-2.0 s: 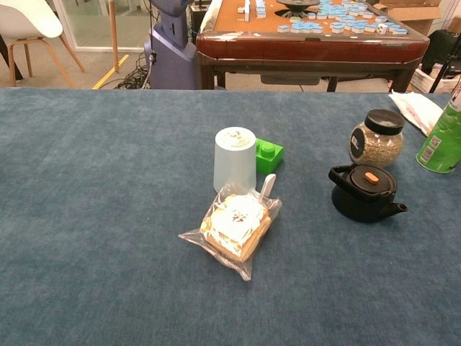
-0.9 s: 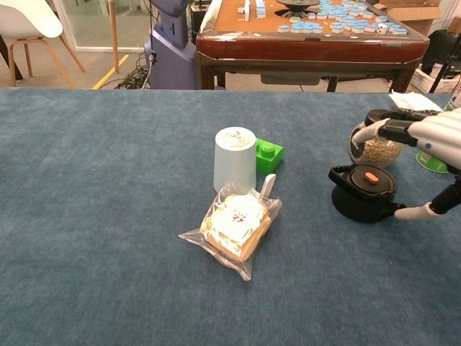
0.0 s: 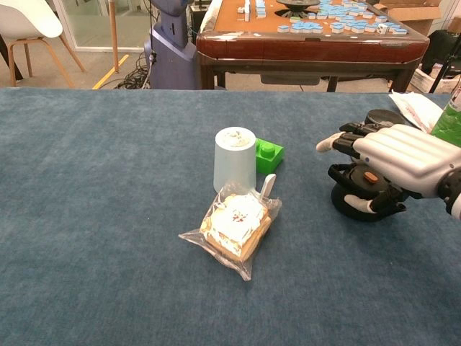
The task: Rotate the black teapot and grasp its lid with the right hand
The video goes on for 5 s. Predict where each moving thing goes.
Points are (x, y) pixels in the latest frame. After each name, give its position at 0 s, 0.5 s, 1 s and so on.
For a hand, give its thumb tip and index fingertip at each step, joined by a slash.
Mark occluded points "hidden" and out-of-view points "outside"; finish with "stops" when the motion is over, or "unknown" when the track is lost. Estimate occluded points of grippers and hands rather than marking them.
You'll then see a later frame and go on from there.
black teapot: (364, 191) (365, 188) (367, 189) (367, 189) (367, 187) (367, 188) (367, 188) (371, 187) (398, 190) (405, 191) (406, 191)
right robot hand: (346, 199)/(318, 149) (384, 172)/(354, 131) (419, 170)/(384, 125) (391, 187)/(360, 126) (386, 196)/(358, 136) (430, 221)/(393, 153) (440, 217)/(403, 145) (440, 228)/(400, 158) (450, 248)/(404, 171) (459, 228)/(427, 148) outside

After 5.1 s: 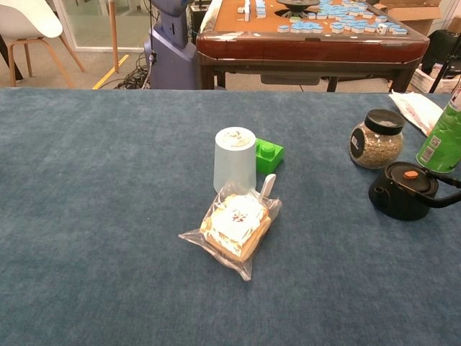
black teapot: (406, 191) (404, 191) (401, 191) (395, 191) (387, 191) (376, 192) stops
right robot hand: outside outside (460, 237)/(430, 165) (453, 233)/(418, 163) (435, 227)/(395, 160) (427, 224)/(386, 157) (424, 224)/(387, 168) (424, 234)/(395, 186) (426, 241)/(398, 197) (425, 246)/(399, 204) (426, 254)/(400, 214)

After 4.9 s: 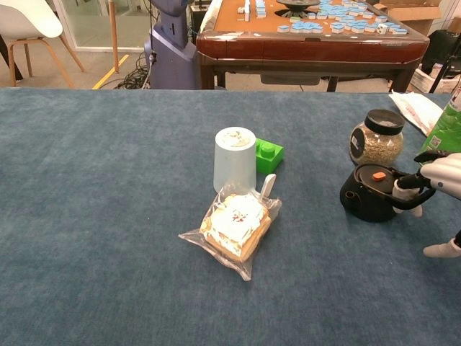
black teapot: (376, 192) (377, 192) (378, 195) (382, 195) (394, 200) (396, 192) (399, 186) (398, 187) (397, 191) (404, 192) (403, 191)
right robot hand: (425, 252)/(398, 211) (428, 260)/(404, 223) (416, 245)/(425, 216) (405, 225)/(438, 195) (383, 197)/(438, 167) (369, 176)/(437, 147) (369, 152)/(439, 138) (371, 145)/(436, 140) (372, 148)/(432, 145) (375, 153)/(430, 150) (373, 155)/(427, 152)

